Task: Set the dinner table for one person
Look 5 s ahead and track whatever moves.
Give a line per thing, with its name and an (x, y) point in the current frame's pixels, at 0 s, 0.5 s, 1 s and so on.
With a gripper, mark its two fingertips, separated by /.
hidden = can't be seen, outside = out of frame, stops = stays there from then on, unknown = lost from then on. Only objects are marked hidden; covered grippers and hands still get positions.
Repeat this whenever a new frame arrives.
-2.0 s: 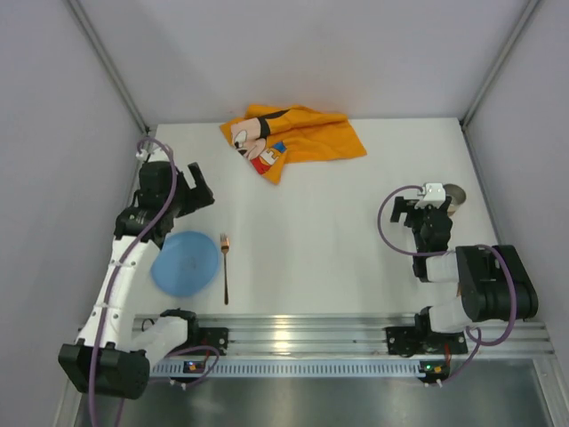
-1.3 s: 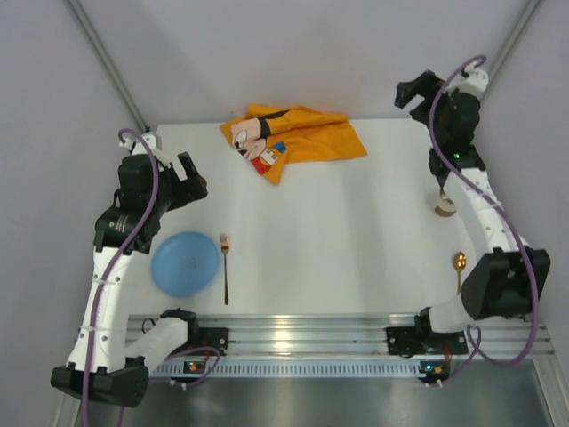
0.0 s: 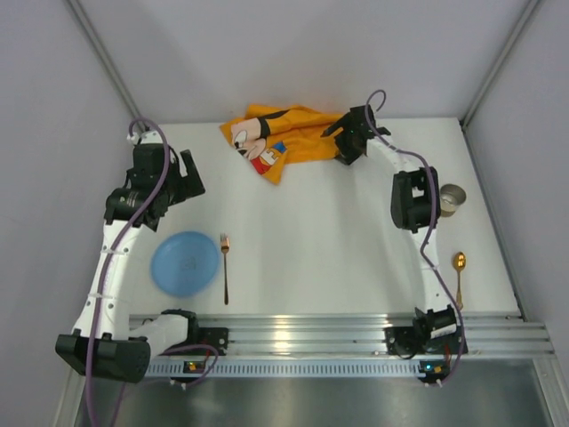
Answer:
orange Mickey Mouse placemat: (292, 140) (285, 140) (304, 186) (336, 211) (336, 211) (335, 213) (323, 226) stops
blue plate: (186, 263) (186, 263) (186, 263) (186, 263) (186, 263) (186, 263) (186, 263) (186, 263) (186, 263) (183, 262) (177, 243)
robot's left gripper: (164, 195)/(197, 184) (164, 194)/(197, 182) (191, 195)/(220, 184) (228, 193)/(256, 186) (263, 173)/(287, 167) (270, 189)/(293, 183) (247, 223)/(273, 218) (210, 182)/(239, 173) (186, 230)/(214, 222) (192, 238)/(212, 231) (196, 238)/(196, 238)
robot's right gripper: (321, 137)/(334, 157) (319, 152)/(319, 152) (366, 194)/(377, 202) (362, 174)/(390, 187) (362, 193)/(391, 204) (362, 195)/(391, 206) (361, 197)/(390, 208) (354, 176)/(385, 184) (336, 200)/(364, 205) (334, 203)/(361, 211) (340, 201)/(366, 209)

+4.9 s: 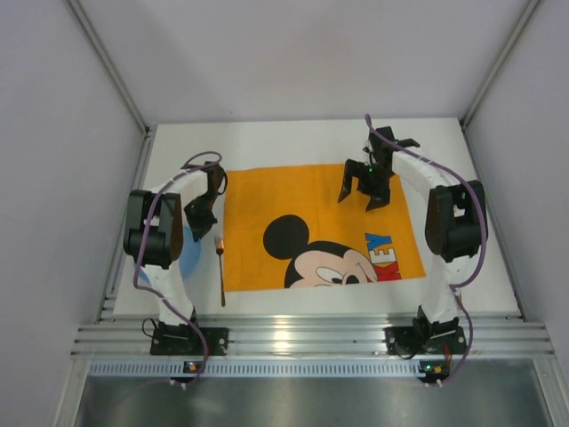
blue plate: (168, 254) (232, 170) (309, 205) (316, 210) stops
metal cup: hidden hidden (450, 200) (450, 200) (450, 200) (450, 200) (417, 188) (378, 174) (369, 174) stops
robot's left gripper: (197, 240)/(197, 240) (259, 159)/(259, 159) (342, 209)/(342, 209) (327, 216)/(354, 224) (243, 187)/(272, 184) (241, 198)/(269, 195) (235, 193)/(263, 190) (221, 218)/(249, 212) (212, 250)/(237, 241) (215, 265)/(225, 260) (220, 264)/(221, 263)
robot's right gripper: (340, 201)/(366, 209) (350, 202)/(378, 210) (396, 193)/(425, 208) (439, 183)/(466, 204) (467, 199)/(489, 223) (456, 197)/(475, 217) (453, 187)/(455, 189) (377, 169)/(380, 170) (367, 178)/(386, 183) (373, 171)/(393, 178) (373, 176)/(393, 183)

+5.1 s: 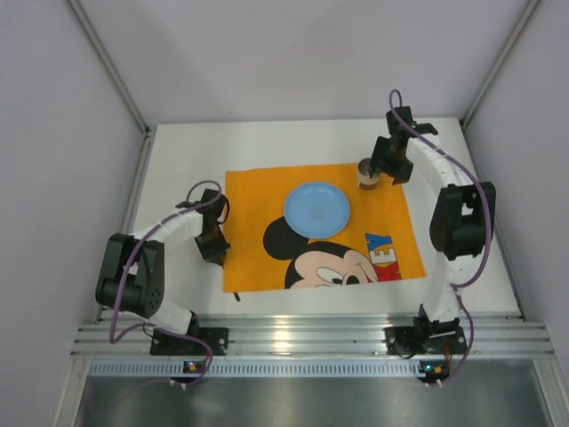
copper fork: (224, 269) (211, 225) (257, 230) stops
gold spoon: (459, 278) hidden (459, 278) (459, 278) (458, 278) (454, 269) (437, 236) (378, 209) (365, 222) stops
robot's left gripper: (221, 263)/(221, 263) (208, 212)/(208, 212) (259, 222)/(259, 222) (239, 219)/(266, 216) (228, 216)/(256, 210) (215, 232)/(242, 223) (215, 213)/(241, 204) (218, 193)/(245, 183) (212, 200)/(239, 189) (204, 199)/(232, 189) (177, 229)/(205, 225)
robot's right gripper: (373, 176)/(393, 183) (383, 173)/(411, 183) (430, 202)/(458, 221) (455, 239)/(476, 266) (453, 257)/(474, 282) (459, 272)/(461, 274) (454, 219)/(455, 219) (386, 194)/(386, 194) (366, 217)/(366, 217) (358, 205)/(382, 205) (367, 169)/(400, 168)

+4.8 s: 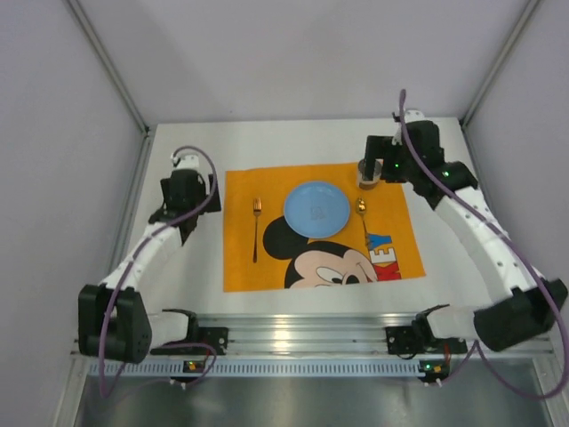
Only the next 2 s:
robot's left gripper: (183, 203)/(213, 200) (185, 219)/(211, 215) (187, 209)/(214, 206) stops
robot's right gripper: (363, 169)/(396, 169) (360, 199)/(392, 194) (372, 191)/(404, 190) (396, 207)/(426, 212) (390, 211)/(420, 209)

